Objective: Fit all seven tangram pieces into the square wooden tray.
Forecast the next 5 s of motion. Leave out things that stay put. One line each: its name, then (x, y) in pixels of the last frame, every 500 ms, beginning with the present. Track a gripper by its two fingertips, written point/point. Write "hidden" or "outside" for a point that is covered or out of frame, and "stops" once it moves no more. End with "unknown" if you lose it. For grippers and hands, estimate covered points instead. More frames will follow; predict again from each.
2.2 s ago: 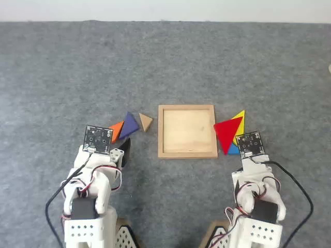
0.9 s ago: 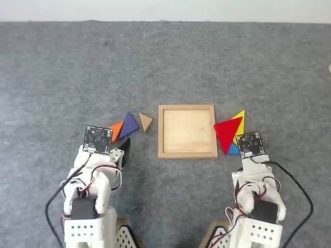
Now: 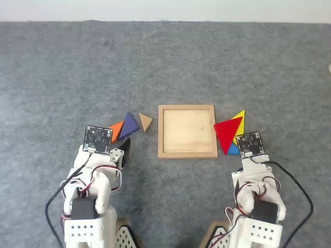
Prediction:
large red triangle: (228, 133) (228, 133) (228, 133) (228, 133) (228, 133) (228, 133) (218, 132) (194, 130) (192, 131) (193, 131) (200, 129)
right gripper: (245, 147)/(242, 148) (245, 147)/(242, 148) (251, 145)/(247, 146) (235, 125)/(231, 126) (232, 115)/(228, 116) (242, 120)/(238, 120) (235, 121)/(231, 121) (211, 118)/(207, 119) (195, 123)/(191, 124) (190, 129)/(188, 132) (209, 126)/(206, 128)

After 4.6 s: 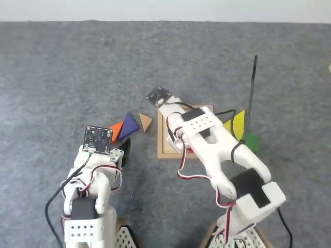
square wooden tray: (186, 132) (193, 131) (200, 130) (204, 130) (198, 131) (191, 132) (188, 132) (185, 132) stops
large red triangle: (193, 131) (202, 129) (211, 127) (216, 126) (208, 127) (203, 129) (199, 129) (197, 129) stops
large yellow triangle: (237, 129) (241, 128) (245, 127) (247, 127) (239, 127) (235, 127) (232, 127) (229, 127) stops
small blue triangle: hidden hidden hidden (242, 150) (239, 151) (236, 151) (232, 152) (229, 153) stops
right gripper: (190, 131)/(187, 133) (213, 125)/(210, 127) (237, 119)/(233, 121) (253, 116)/(250, 117) (237, 112)/(234, 113) (231, 116)/(227, 117) (228, 116)/(225, 117) (230, 115)/(226, 116) (242, 116)/(238, 116) (235, 118)/(231, 118) (227, 119)/(223, 119)

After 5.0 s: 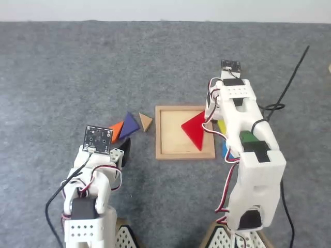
large yellow triangle: (228, 126) (225, 127) (224, 118) (225, 118) (225, 118) (226, 118) (225, 120) (225, 122) (217, 130) (214, 138) (211, 139)
right gripper: (227, 119)/(223, 119) (228, 120)/(224, 120) (229, 122)/(224, 122) (229, 120)/(225, 120) (229, 118)/(225, 117) (229, 116)/(226, 114) (230, 120)/(227, 118) (232, 123)/(228, 122) (227, 123)/(223, 122) (221, 125)/(217, 125) (227, 133)/(223, 134)

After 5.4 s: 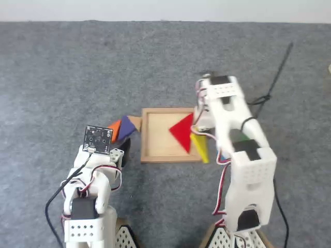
square wooden tray: (170, 135) (161, 135) (161, 135) (161, 135) (161, 135) (161, 135) (161, 135) (153, 133) stops
large red triangle: (184, 132) (175, 132) (174, 132) (174, 132) (174, 132) (174, 132) (174, 132) (166, 133) stops
large yellow triangle: (202, 142) (188, 144) (186, 144) (190, 143) (196, 142) (198, 141) (197, 142) (171, 146) (172, 146) (172, 145) (172, 143)
small tan triangle: (136, 121) (129, 120) (128, 120) (128, 120) (128, 120) (128, 120) (128, 120) (122, 114) stops
purple triangle: (126, 128) (122, 130) (122, 130) (122, 130) (122, 130) (122, 130) (122, 130) (114, 128) stops
orange parallelogram: (112, 133) (110, 133) (110, 133) (110, 133) (110, 133) (110, 133) (110, 133) (104, 135) stops
right gripper: (213, 132)/(209, 132) (187, 135)/(183, 137) (190, 142)/(187, 144) (199, 147)/(196, 150) (212, 142)/(209, 144) (221, 133)/(217, 135) (213, 136)/(209, 138) (189, 132)/(186, 134) (189, 145)/(186, 147) (189, 151)/(186, 154) (188, 147)/(185, 150)

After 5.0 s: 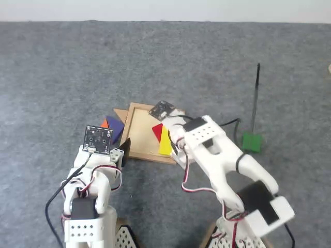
large yellow triangle: (172, 143) (167, 133) (161, 122) (155, 117) (147, 117) (147, 117) (148, 118) (153, 119) (157, 118) stops
left gripper: (101, 135)/(129, 138) (101, 135)/(129, 138) (101, 135)/(129, 138) (101, 135)/(129, 138) (101, 135)/(129, 138) (101, 135)/(129, 138) (101, 135)/(129, 138) (101, 135)/(129, 138) (101, 135)/(129, 138) (101, 135)/(129, 138) (106, 144)/(134, 149)
right gripper: (188, 147)/(185, 150) (182, 133)/(178, 136) (180, 121)/(177, 123) (176, 115)/(173, 117) (170, 116)/(168, 119) (167, 117)/(164, 119) (160, 111)/(157, 113) (168, 112)/(165, 115) (177, 109)/(174, 112) (203, 98)/(199, 100) (240, 132)/(236, 133)

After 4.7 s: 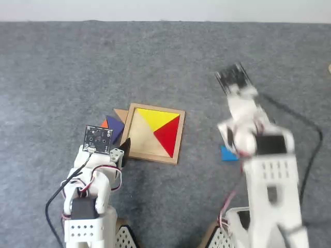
orange parallelogram: (104, 135) (104, 135) (104, 135) (104, 135) (105, 135) (97, 134) (82, 133) (74, 133) stops
left gripper: (101, 135)/(129, 138) (110, 150)/(137, 156) (82, 133)/(109, 138) (76, 129)/(101, 136) (88, 133)/(113, 143) (85, 132)/(106, 142) (70, 129)/(85, 136) (61, 127)/(75, 133) (62, 127)/(81, 135) (63, 127)/(87, 136) (64, 127)/(83, 138)
right gripper: (238, 112)/(234, 114) (241, 145)/(237, 146) stops

